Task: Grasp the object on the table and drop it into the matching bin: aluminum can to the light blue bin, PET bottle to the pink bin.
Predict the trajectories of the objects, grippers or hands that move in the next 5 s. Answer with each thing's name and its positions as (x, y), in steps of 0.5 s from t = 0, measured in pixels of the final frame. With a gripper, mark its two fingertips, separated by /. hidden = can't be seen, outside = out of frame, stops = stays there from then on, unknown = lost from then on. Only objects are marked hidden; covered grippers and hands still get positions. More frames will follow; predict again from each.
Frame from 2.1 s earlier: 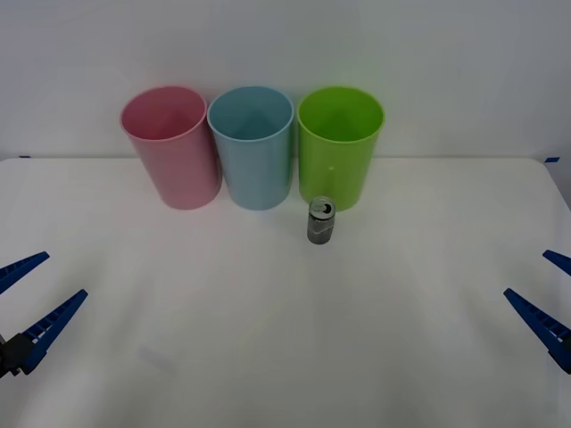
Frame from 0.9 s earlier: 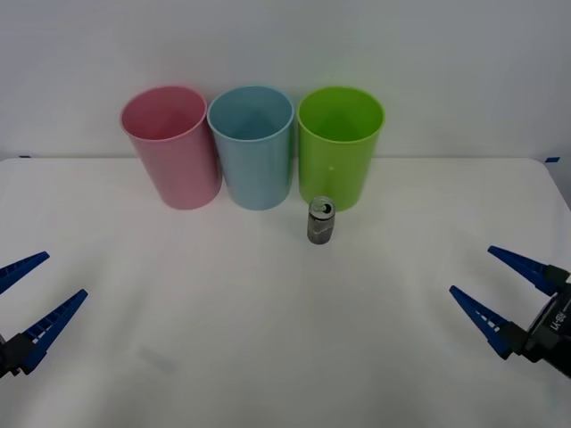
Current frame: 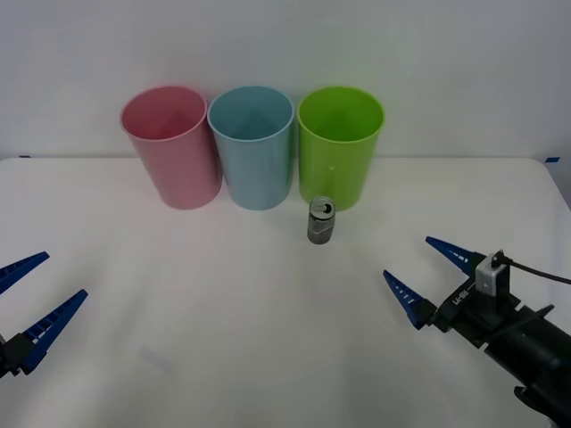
dark aluminum can: (321, 220) (321, 220) (321, 220) (321, 220) (321, 220) (321, 220) (321, 220) (322, 223) (322, 225) (323, 221) (337, 212)
robot's right gripper: (389, 270)/(428, 240) (357, 256)/(393, 227) (339, 250)/(373, 222) (322, 244)/(357, 216) (307, 239)/(342, 212) (297, 233)/(333, 207) (296, 232)/(332, 207) (306, 226)/(325, 212) (314, 220)/(316, 218) (312, 217)/(314, 216) (322, 206)/(324, 204)

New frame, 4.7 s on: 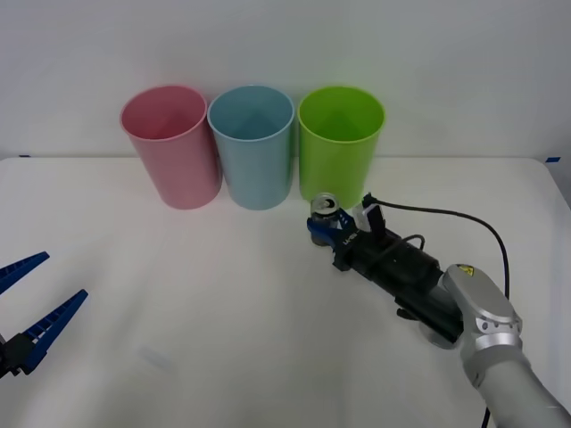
dark aluminum can: (324, 219) (343, 208) (348, 185) (331, 143) (314, 102) (288, 75) (261, 57) (252, 59) (249, 121) hidden hidden
robot's right gripper: (314, 214)/(316, 212) (329, 202)/(331, 200) (346, 179)/(349, 178) (345, 141)/(348, 139) (307, 93)/(310, 92) (270, 54)/(273, 53) (250, 47)/(253, 46) (242, 49)/(245, 49) (228, 51)/(261, 46) (218, 53)/(270, 46) (237, 59)/(287, 49)

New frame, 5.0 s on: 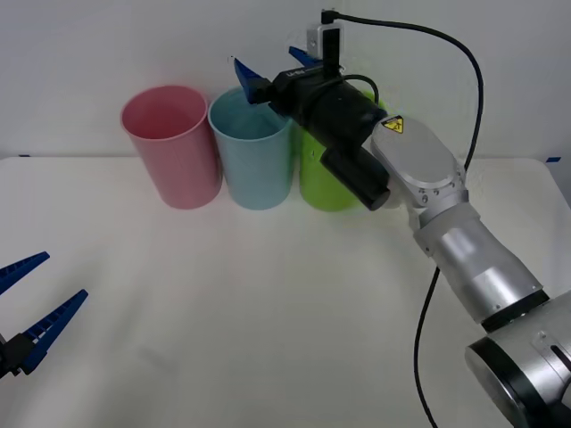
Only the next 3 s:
robot's right gripper: (237, 59)/(287, 49) (286, 93)/(334, 75) (337, 169)/(384, 141) (389, 232)/(432, 193) (441, 276)/(483, 234) (483, 320)/(521, 273) (504, 322)/(540, 276)

